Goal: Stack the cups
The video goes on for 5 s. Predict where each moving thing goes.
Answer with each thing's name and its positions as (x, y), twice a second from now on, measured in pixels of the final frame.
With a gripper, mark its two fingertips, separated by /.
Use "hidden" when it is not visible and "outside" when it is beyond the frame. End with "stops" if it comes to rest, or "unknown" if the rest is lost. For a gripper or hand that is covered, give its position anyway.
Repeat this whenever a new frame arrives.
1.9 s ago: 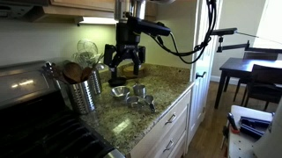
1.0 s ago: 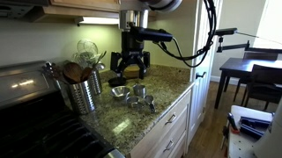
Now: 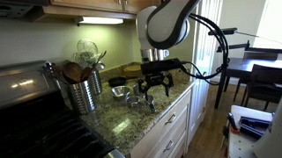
gripper: (166, 95)/(148, 99) (170, 98)/(153, 101) (166, 99)/(150, 102) (161, 100)/(147, 104) (157, 103)/(143, 108) (158, 103)/(144, 108) (159, 103)/(147, 107) (155, 105)/(150, 106) (154, 105)/(152, 106) (153, 105)/(151, 106) (147, 99)/(146, 100)

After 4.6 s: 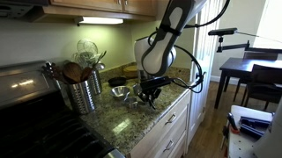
small steel measuring cup: (149, 100) (145, 98) (141, 95) (137, 93) (134, 97) stops
gripper: (152, 105)/(150, 105) (146, 98)/(145, 99) (145, 99)/(144, 99) (140, 98)/(138, 98) (138, 100)/(136, 101) (139, 101)/(137, 102) (138, 101)/(137, 102) (137, 101)/(136, 102) (138, 98)/(137, 100) stops

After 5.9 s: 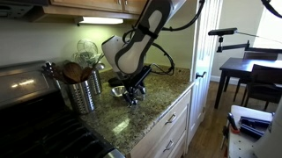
gripper: (143, 94)/(135, 104) (143, 90)/(134, 100) (142, 89)/(131, 98) (140, 91)/(126, 97) (140, 94)/(124, 98) (138, 98)/(122, 101) (136, 102)/(121, 104) (137, 104)/(122, 104) (135, 106)/(125, 106) (133, 107)/(127, 107) (133, 107)/(127, 107)

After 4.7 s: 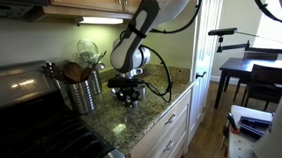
small steel measuring cup: (132, 101) (132, 100) (133, 99) (133, 98) (133, 95) (134, 91) (137, 88) (140, 85) stops
medium steel measuring cup: (132, 102) (133, 101) (133, 100) (134, 99) (134, 96) (135, 92) (137, 89) (140, 86) stops
gripper: (133, 107)/(127, 107) (133, 106)/(128, 106) (134, 105)/(129, 105) (134, 104)/(130, 104) (134, 100)/(130, 100) (134, 96)/(129, 96) (139, 93)/(134, 94) (141, 88)/(137, 89) (142, 87)/(138, 87) stops

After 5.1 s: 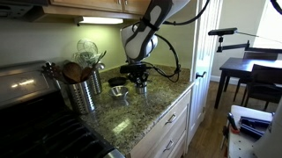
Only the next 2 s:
gripper: (143, 87)/(138, 87) (142, 88)/(138, 89) (142, 89)/(137, 89) (144, 88)/(133, 88) (143, 87)/(130, 88)

